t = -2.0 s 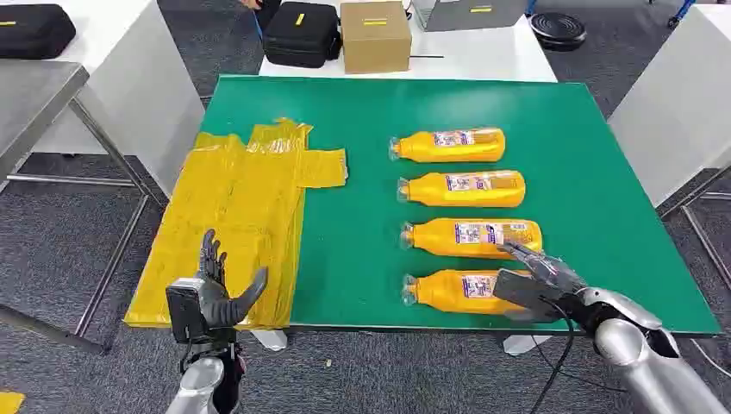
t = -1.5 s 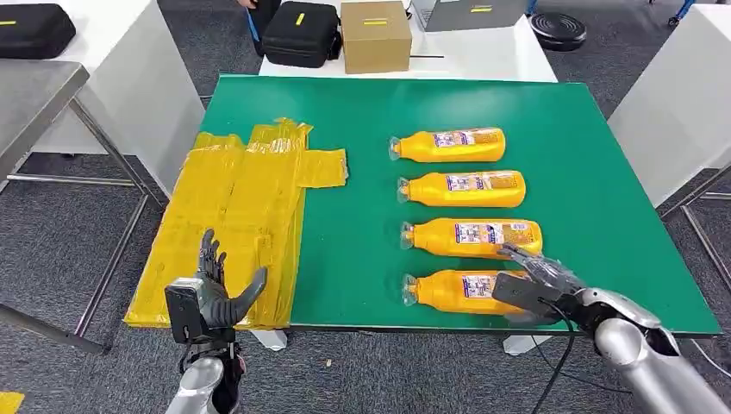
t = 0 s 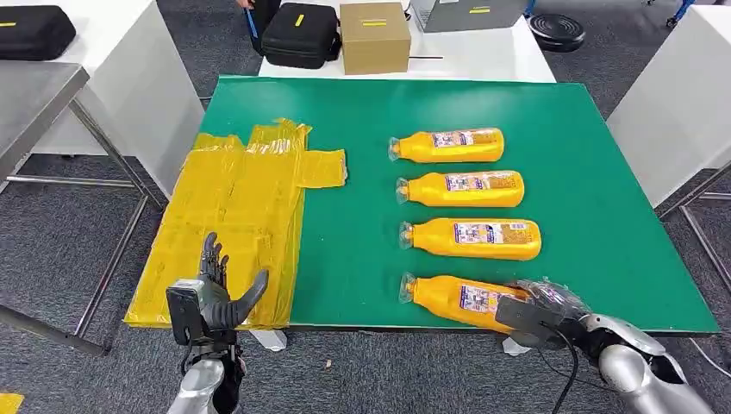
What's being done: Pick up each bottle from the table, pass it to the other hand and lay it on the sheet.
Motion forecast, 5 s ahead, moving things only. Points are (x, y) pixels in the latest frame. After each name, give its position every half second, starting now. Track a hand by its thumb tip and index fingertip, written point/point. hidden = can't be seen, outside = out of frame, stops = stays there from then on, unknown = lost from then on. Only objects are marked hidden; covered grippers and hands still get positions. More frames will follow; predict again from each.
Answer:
orange detergent bottle: (471, 302) (467, 282) (448, 255) (411, 244) (365, 249) (319, 253) (319, 253) (319, 254) (318, 247) (314, 246) (304, 258)
left robot hand: (266, 272)/(214, 233) (264, 277)/(212, 240) (267, 280)/(214, 242) (271, 276)/(222, 236) (272, 262)/(238, 216) (273, 248)/(254, 197) (272, 252)/(254, 198) (271, 255)/(255, 199) (286, 268)/(263, 218) (295, 268)/(271, 218) (292, 248)/(279, 190)
right robot hand: (507, 334)/(507, 284) (503, 315)/(503, 263) (486, 289)/(482, 236) (447, 285)/(445, 228) (398, 290)/(399, 235) (349, 296)/(353, 242) (349, 297)/(354, 244) (349, 297)/(354, 245) (349, 290)/(353, 239) (342, 289)/(347, 239) (335, 299)/(339, 249)

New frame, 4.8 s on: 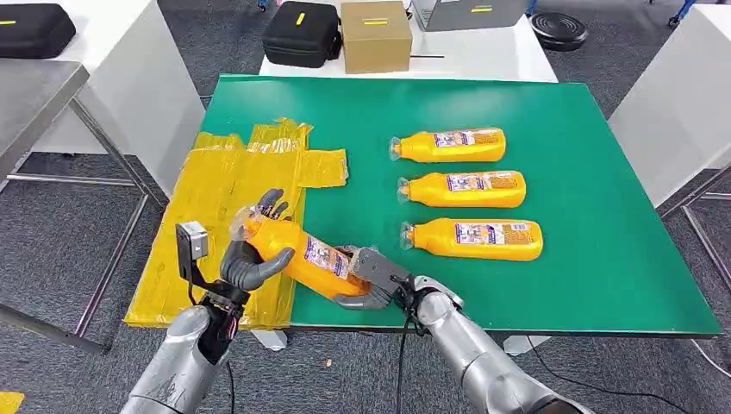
orange detergent bottle: (304, 258) (304, 258) (305, 260) (306, 261) (306, 261) (307, 259) (305, 254) (311, 269) (292, 250) (238, 210) (217, 186)
left robot hand: (292, 250)/(280, 191) (291, 245)/(278, 189) (294, 249)/(290, 205) (296, 254)/(302, 222) (295, 254)/(302, 223) (294, 254)/(301, 223) (290, 249)/(298, 220) (294, 257)/(302, 229) (281, 237)/(283, 212) (231, 201)/(220, 178) (224, 180)/(206, 151)
right robot hand: (335, 298)/(338, 248) (335, 301)/(339, 250) (336, 300)/(340, 250) (338, 300)/(340, 249) (338, 300)/(340, 249) (340, 298)/(344, 240) (340, 291)/(347, 232) (347, 253)/(345, 210) (349, 254)/(340, 216) (354, 250)/(344, 215) (382, 248)/(372, 214)

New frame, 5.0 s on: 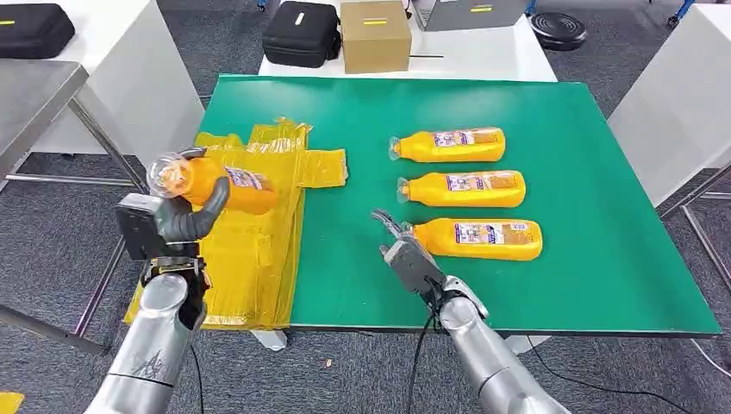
orange detergent bottle: (217, 186) (219, 220) (211, 240) (203, 261) (208, 273) (194, 246) (198, 248) (200, 250) (207, 241) stops
left robot hand: (224, 180)/(206, 151) (248, 223)/(235, 189) (245, 259)/(246, 223) (243, 295)/(257, 257) (244, 309)/(263, 271) (237, 271)/(249, 236) (242, 272)/(253, 236) (243, 274)/(256, 238) (253, 271)/(265, 224) stops
right robot hand: (382, 248)/(372, 214) (408, 239)/(404, 212) (418, 242)/(411, 209) (429, 244)/(418, 206) (431, 240)/(418, 202) (425, 243)/(413, 205) (423, 246)/(412, 210) (424, 248)/(413, 211) (427, 249)/(415, 212) stops

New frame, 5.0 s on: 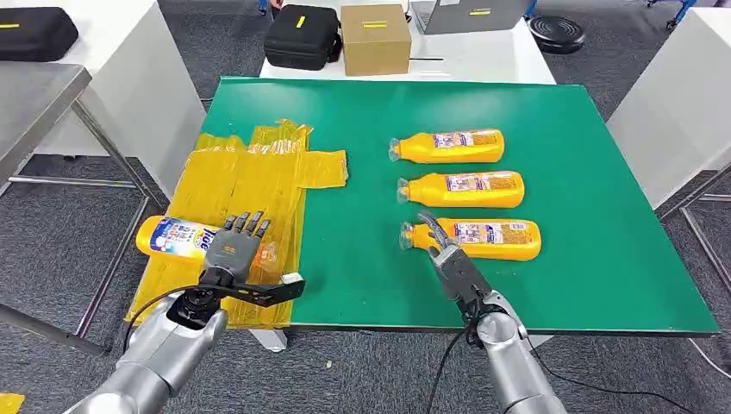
left robot hand: (257, 270)/(270, 221) (259, 274)/(272, 231) (261, 275)/(273, 234) (266, 259)/(276, 210) (286, 251)/(284, 182) (312, 268)/(283, 190) (300, 253)/(252, 188) (293, 249)/(241, 188) (287, 245)/(235, 185) (289, 241)/(236, 181) (294, 240)/(241, 181)
right robot hand: (429, 250)/(418, 215) (436, 255)/(425, 219) (440, 258)/(430, 222) (440, 260)/(432, 224) (435, 263)/(432, 222) (426, 258)/(435, 204) (445, 231)/(466, 165) (476, 254)/(487, 187) (511, 299)/(512, 231) (527, 299)/(529, 229) (521, 284)/(525, 217)

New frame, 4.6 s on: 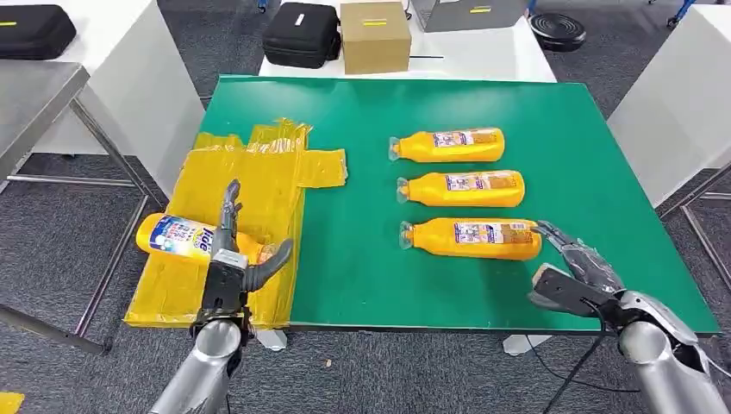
orange detergent bottle: (473, 238) (473, 238) (473, 238) (473, 238) (472, 237) (471, 237) (470, 236) (468, 235) (443, 231) (404, 225) (369, 221)
left robot hand: (290, 240)/(236, 181) (295, 240)/(242, 181) (300, 240)/(247, 181) (301, 241)/(248, 182) (300, 242)/(247, 183) (299, 243)/(246, 185) (297, 244)/(244, 187) (294, 245)/(241, 189) (292, 248)/(250, 194) (290, 251)/(267, 200) (289, 253)/(281, 204)
right robot hand: (529, 296)/(532, 226) (519, 281)/(523, 215) (510, 267)/(513, 204) (502, 261)/(503, 201) (495, 262)/(491, 204) (488, 261)/(482, 206) (487, 258)/(481, 209) (485, 255)/(480, 212) (463, 252)/(459, 210) (427, 250)/(426, 207) (395, 250)/(395, 205)

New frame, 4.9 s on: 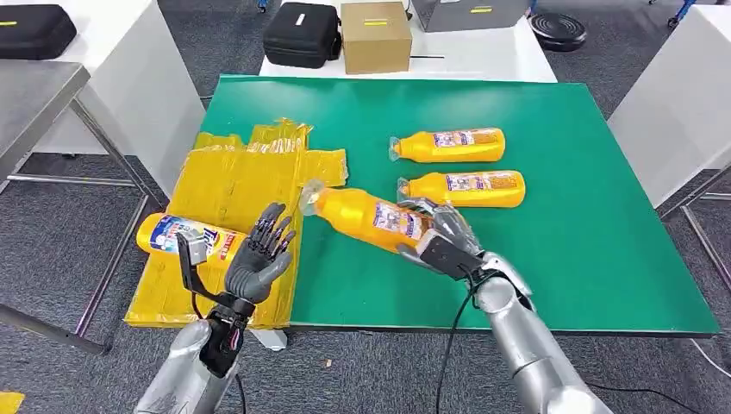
orange detergent bottle: (372, 220) (354, 229) (335, 238) (320, 245) (324, 245) (327, 246) (325, 240) (321, 240) (316, 248) (314, 250) (312, 252)
orange detergent bottle: (464, 189) (464, 189) (464, 189) (464, 189) (464, 189) (464, 189) (482, 229) (495, 262) (500, 284) stops
orange detergent bottle: (449, 145) (449, 145) (449, 145) (449, 145) (449, 145) (449, 145) (456, 165) (467, 194) (484, 236) (480, 230) (476, 226)
left robot hand: (289, 254)/(281, 205) (289, 250)/(281, 200) (289, 246)/(281, 196) (288, 242)/(280, 191) (283, 238)/(276, 184) (279, 234)/(272, 177) (301, 234)/(290, 178) (315, 232)/(302, 176) (318, 228)/(302, 172) (314, 226)/(307, 178) (312, 223)/(309, 187)
right robot hand: (399, 248)/(399, 204) (381, 258)/(381, 213) (364, 267)/(363, 222) (351, 275)/(349, 230) (352, 276)/(350, 232) (353, 277)/(352, 233) (349, 273)/(352, 230) (342, 275)/(347, 231) (333, 284)/(336, 239) stops
human hand on the left: outside outside outside outside outside (314, 74)/(312, 91) (402, 188)/(394, 204) (459, 261)/(446, 279) (472, 274)/(453, 297) (349, 161)/(344, 176) (244, 62)/(250, 71)
human hand on the right: outside outside outside outside outside (284, 25)/(297, 30) (359, 122)/(383, 111) (405, 197)/(439, 177) (409, 241)/(450, 220) (357, 177)/(382, 168) (303, 106)/(315, 109)

